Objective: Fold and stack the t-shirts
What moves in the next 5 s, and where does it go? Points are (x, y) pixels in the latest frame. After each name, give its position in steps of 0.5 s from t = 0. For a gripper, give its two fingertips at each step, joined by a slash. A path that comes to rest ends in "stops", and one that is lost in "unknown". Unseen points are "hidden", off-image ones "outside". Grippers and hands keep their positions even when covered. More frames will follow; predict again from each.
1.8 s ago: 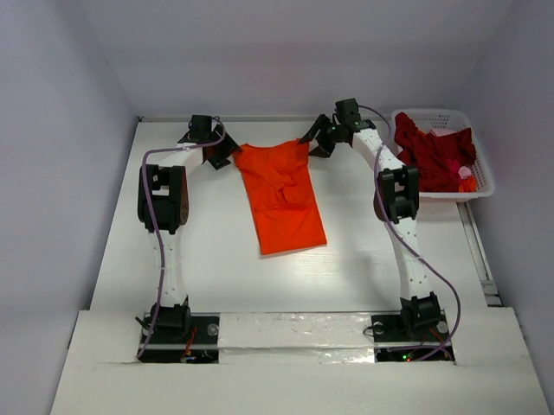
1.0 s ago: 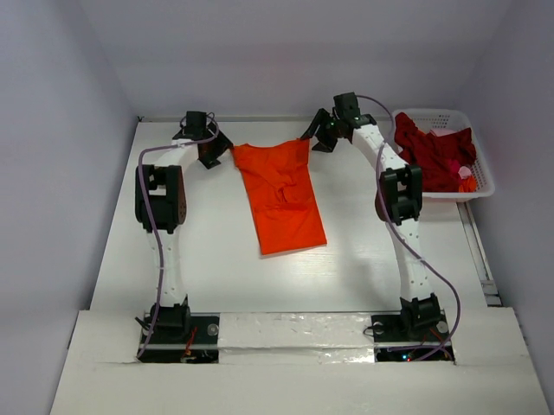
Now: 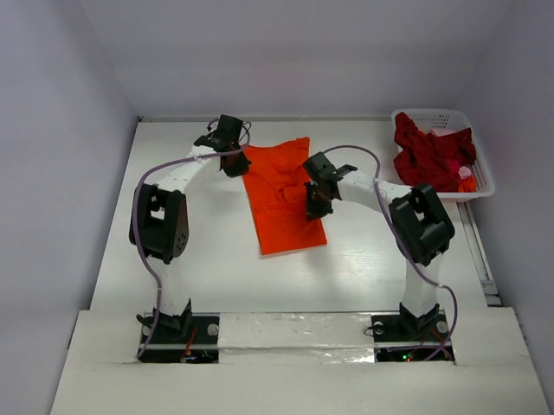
orange t-shirt: (282, 195) (278, 200) (279, 212) (282, 226) (287, 235) stops
robot's left gripper: (245, 172)/(246, 172) (239, 165)/(240, 164) (225, 160)/(226, 160) (219, 166)/(220, 166) (216, 165)/(216, 164) (213, 165)/(214, 164) (207, 166)/(219, 158) (229, 180)/(236, 173) (235, 179)/(242, 172) (237, 184)/(243, 177) (242, 188)/(248, 181)
robot's right gripper: (308, 219)/(308, 219) (297, 240)/(297, 240) (296, 256)/(296, 256) (297, 273)/(297, 273) (307, 280)/(307, 280) (310, 281)/(315, 281) (302, 244)/(325, 241) (319, 177)/(334, 183) (322, 153)/(336, 160) (322, 176)/(336, 185) (320, 179)/(332, 188)

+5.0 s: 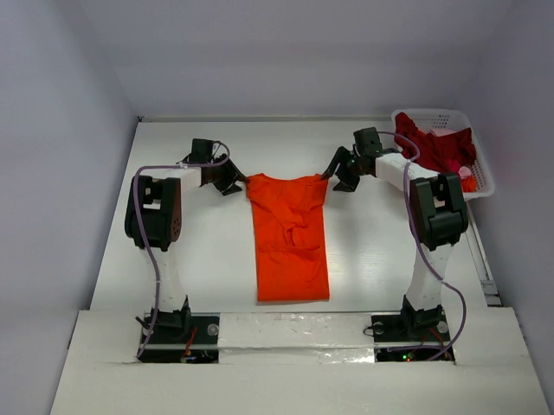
robot's left gripper: (242, 188)/(248, 181) (242, 188)/(248, 181) (242, 185)/(247, 178) (243, 183)/(249, 177) (244, 184)/(250, 177) (245, 183)/(249, 178) (245, 184)/(248, 181) (247, 181)/(248, 181) (246, 181)/(247, 181) (245, 173)/(246, 172) (245, 173)/(246, 173)
robot's right gripper: (320, 179)/(332, 188) (315, 183)/(327, 192) (313, 184)/(325, 193) (315, 182)/(325, 189) (319, 185)/(320, 186) (320, 185)/(320, 185) (319, 186)/(319, 186) (319, 186)/(319, 186) (319, 185)/(319, 185) (317, 174)/(317, 174) (316, 176)/(316, 176)

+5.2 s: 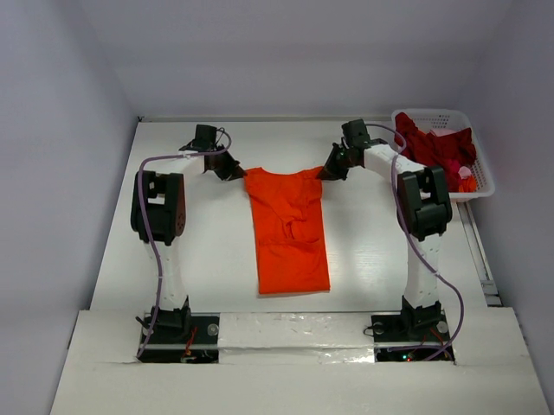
orange t-shirt: (288, 229) (288, 226) (289, 229) (289, 232) (289, 233) (291, 238) (290, 239) (292, 247) (292, 253) (293, 258) (293, 262)
robot's left gripper: (245, 175)/(246, 174) (242, 170)/(243, 169) (240, 177)/(241, 177) (240, 177)/(240, 177) (239, 181)/(239, 180) (240, 189)/(241, 189) (237, 194)/(238, 193) (237, 215)/(238, 214) (236, 228)/(237, 227) (236, 246)/(237, 245) (240, 254)/(241, 254)
robot's right gripper: (317, 178)/(317, 178) (317, 173)/(317, 173) (321, 186)/(321, 186) (324, 197)/(324, 197) (326, 197)/(326, 197) (330, 208)/(330, 208) (335, 216)/(335, 216) (339, 226)/(339, 226) (340, 241)/(340, 241) (343, 256)/(343, 256) (340, 267)/(340, 267)

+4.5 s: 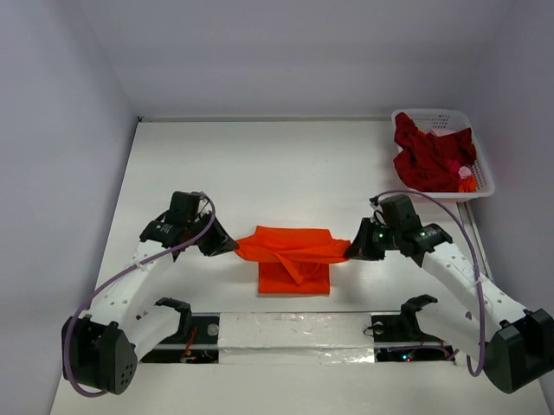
orange t-shirt: (293, 259) (293, 262) (293, 265) (293, 267) (293, 267) (293, 267) (293, 267) (293, 267) (289, 255) (285, 241) (281, 226)
robot's left gripper: (236, 246)/(237, 245) (240, 254)/(241, 254) (240, 267)/(241, 267) (236, 278)/(246, 273) (245, 255)/(246, 255) (261, 247)/(262, 246) (275, 242)/(276, 242) (276, 254)/(277, 254) (285, 248)/(286, 248) (269, 224)/(270, 224) (261, 218)/(261, 218)
robot's right gripper: (343, 256)/(343, 256) (340, 267)/(340, 267) (339, 278)/(339, 278) (328, 292)/(346, 292) (339, 286)/(339, 286) (317, 273)/(317, 273) (307, 265)/(307, 265) (304, 268)/(304, 268) (291, 262)/(291, 262) (298, 238)/(298, 238) (298, 220)/(298, 220)

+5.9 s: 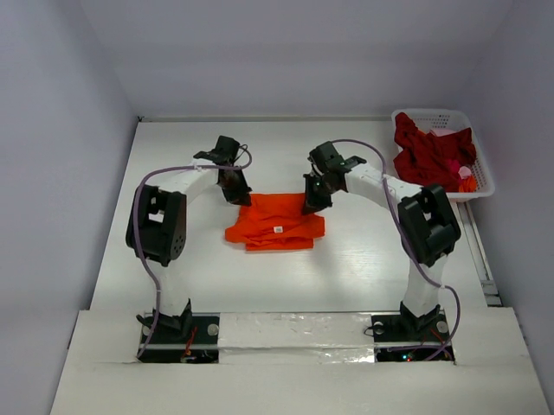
orange t-shirt: (276, 222) (276, 222) (276, 222) (276, 222) (276, 222) (276, 222) (276, 222) (277, 222) (285, 226) (290, 230) (290, 230)
robot's left gripper: (250, 204)/(251, 204) (243, 208)/(249, 205) (243, 212)/(247, 211) (241, 219)/(246, 217) (244, 220)/(249, 218) (250, 222)/(252, 222) (250, 221)/(251, 221) (253, 207)/(254, 207) (248, 220)/(249, 220) (251, 208)/(252, 208) (252, 205)/(253, 205)
robot's right gripper: (302, 214)/(302, 214) (303, 209)/(311, 210) (306, 216)/(314, 216) (307, 221)/(316, 222) (307, 221)/(317, 222) (312, 224)/(312, 224) (314, 221)/(314, 221) (313, 213)/(313, 213) (328, 239)/(328, 239) (326, 258)/(336, 258) (323, 229)/(333, 229)

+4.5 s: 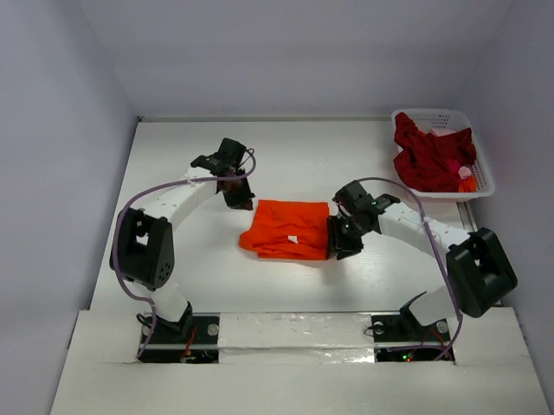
robot's right gripper: (326, 258)/(336, 258) (323, 229)/(333, 229) (322, 233)/(329, 233) (322, 224)/(329, 224) (326, 228)/(333, 228) (326, 232)/(333, 232) (327, 234)/(327, 234) (324, 233)/(332, 233) (325, 234)/(331, 234) (329, 236)/(329, 236) (332, 223)/(332, 223)

